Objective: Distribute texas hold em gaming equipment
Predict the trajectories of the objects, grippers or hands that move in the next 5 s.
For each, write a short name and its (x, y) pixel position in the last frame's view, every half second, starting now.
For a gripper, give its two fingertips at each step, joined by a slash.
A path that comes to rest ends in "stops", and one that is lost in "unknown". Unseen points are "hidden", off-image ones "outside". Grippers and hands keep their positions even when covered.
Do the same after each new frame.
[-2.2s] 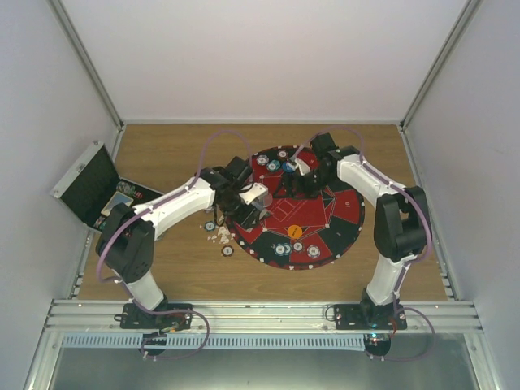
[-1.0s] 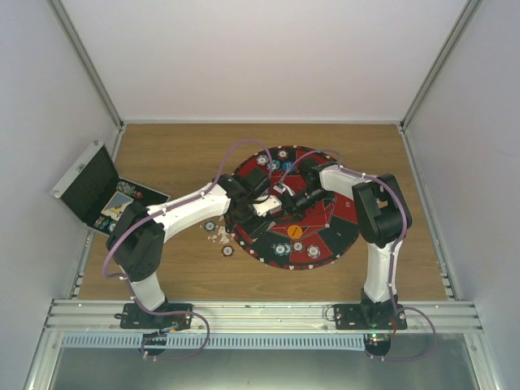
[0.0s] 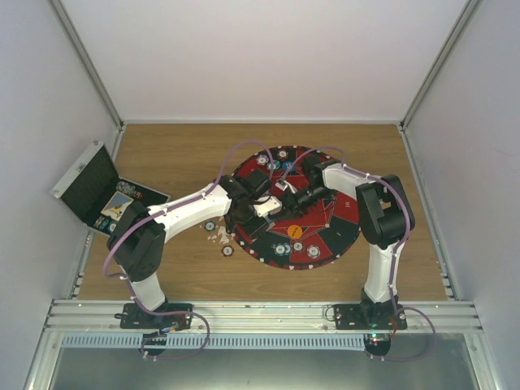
deck of blue-backed playing cards: (265, 223) (265, 221) (265, 221) (265, 221) (265, 221) (254, 214) (240, 204) (235, 201) stops
blue-backed playing card: (265, 222) (265, 221) (265, 220) (265, 220) (265, 220) (283, 203) (305, 178) (311, 166) (307, 161) (302, 160) (302, 160)
blue-backed playing card: hidden hidden hidden hidden hidden (245, 208) (240, 204) (235, 201) stops
robot's left gripper: (253, 224)/(262, 235) (252, 225)/(261, 235) (252, 225)/(260, 235) (252, 225)/(260, 235) (252, 224)/(260, 235) (245, 222)/(254, 232) (225, 209)/(236, 217) stops
robot's right gripper: (270, 218)/(275, 220) (272, 215)/(272, 215) (271, 214)/(272, 215) (269, 215)/(270, 216) (270, 217)/(270, 217) (291, 197)/(291, 197) (314, 177)/(314, 177) (322, 161)/(322, 161) (315, 163)/(315, 163) (311, 165)/(312, 167) (318, 151)/(330, 165)

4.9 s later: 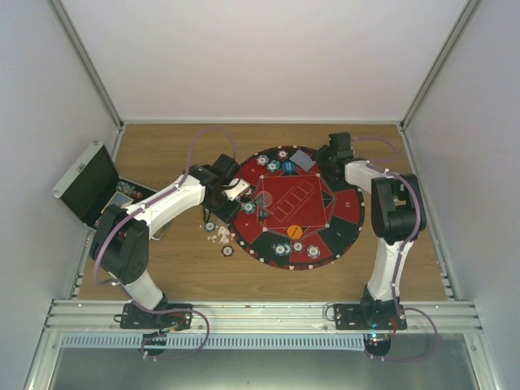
deck of blue-backed playing cards: (234, 202) (247, 213) (259, 221) (260, 224) stops
blue-backed playing card: (234, 202) (247, 213) (259, 221) (260, 224) stops
robot's left gripper: (224, 210)/(235, 218) (243, 221)/(253, 230) (249, 224)/(257, 234) (250, 225)/(258, 236) (252, 226)/(260, 237) stops
robot's right gripper: (315, 155)/(325, 168) (299, 167)/(316, 174) (272, 211)/(283, 216) (268, 220)/(275, 225) (266, 221)/(273, 225) stops

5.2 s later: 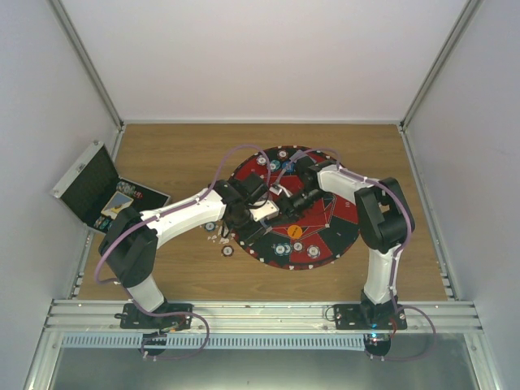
blue-backed playing card: (262, 226) (262, 226) (262, 226) (262, 225) (263, 224) (274, 218) (296, 211) (321, 213) (327, 225) (328, 231) (329, 233)
robot's right gripper: (266, 224)/(270, 225) (264, 225)/(269, 226) (265, 224)/(269, 225) (267, 222)/(271, 223) (269, 220)/(269, 220) (278, 215)/(278, 215) (306, 208)/(306, 208) (333, 215)/(333, 215) (338, 233)/(338, 233) (338, 236)/(340, 244) (336, 190)/(354, 211)

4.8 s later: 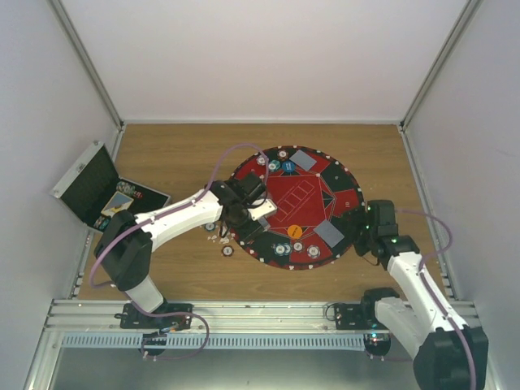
deck of blue-backed playing cards: (259, 225) (256, 226) (254, 227) (255, 228) (256, 230) (256, 231) (256, 232) (256, 232) (255, 230) (249, 226) (242, 222)
blue-backed playing card: (259, 225) (256, 226) (254, 227) (255, 228) (256, 230) (256, 231) (256, 232) (256, 231) (263, 223) (273, 213) (268, 227)
robot's left gripper: (248, 225)/(257, 237) (245, 227)/(254, 239) (242, 228)/(251, 240) (243, 228)/(253, 240) (244, 229)/(254, 241) (244, 230)/(254, 243) (244, 232)/(253, 243) (244, 232)/(253, 244) (244, 231)/(253, 243) (235, 228)/(245, 239) (231, 223)/(242, 234)
robot's right gripper: (342, 213)/(354, 237) (287, 187)/(307, 192) (266, 214)/(278, 218) (262, 222)/(271, 225) (260, 226)/(266, 229) (259, 227)/(264, 230) (261, 226)/(265, 228) (263, 226)/(263, 226) (267, 219)/(267, 219) (288, 203)/(288, 203) (274, 222)/(274, 222)

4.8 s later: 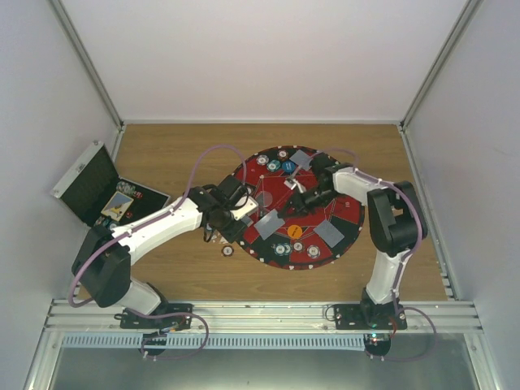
deck of blue-backed playing cards: (242, 223) (242, 222) (242, 221) (244, 221) (253, 220) (257, 223) stops
blue-backed playing card: (242, 223) (242, 222) (242, 221) (244, 221) (253, 220) (257, 223) (258, 225) (258, 226) (258, 225) (259, 225) (264, 221)
robot's left gripper: (231, 224)/(242, 234) (231, 223)/(242, 233) (232, 222)/(242, 233) (232, 222)/(243, 233) (246, 224)/(255, 235) (249, 224)/(258, 236) stops
robot's right gripper: (279, 217)/(279, 217) (276, 228)/(276, 228) (274, 224)/(274, 224) (276, 219)/(282, 221) (274, 207)/(281, 211) (265, 218)/(272, 222) (265, 222)/(270, 225) (264, 224)/(269, 226) (267, 223)/(271, 224) (268, 221)/(269, 222) (270, 218)/(270, 218)

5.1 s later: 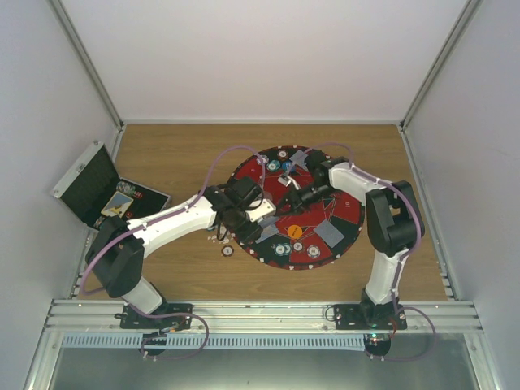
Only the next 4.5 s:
deck of blue-backed playing cards: (258, 225) (254, 223) (248, 221) (245, 220) (244, 219) (244, 218) (246, 215) (250, 219) (254, 222) (255, 223)
blue-backed playing card: (265, 219) (292, 194) (314, 169) (316, 157) (310, 161) stops
robot's left gripper: (250, 225)/(258, 237) (245, 223)/(254, 234) (239, 221)/(249, 231) (236, 221)/(246, 231) (235, 220)/(245, 231) (234, 220)/(244, 230) (237, 217)/(247, 227) (246, 223)/(255, 234) stops
robot's right gripper: (274, 215)/(274, 215) (299, 194)/(299, 194) (329, 164)/(329, 164) (319, 160)/(319, 160) (318, 162)/(318, 162) (317, 160)/(324, 169) (322, 144)/(339, 153) (273, 198)/(286, 201) (263, 218)/(274, 221) (260, 220)/(269, 222)

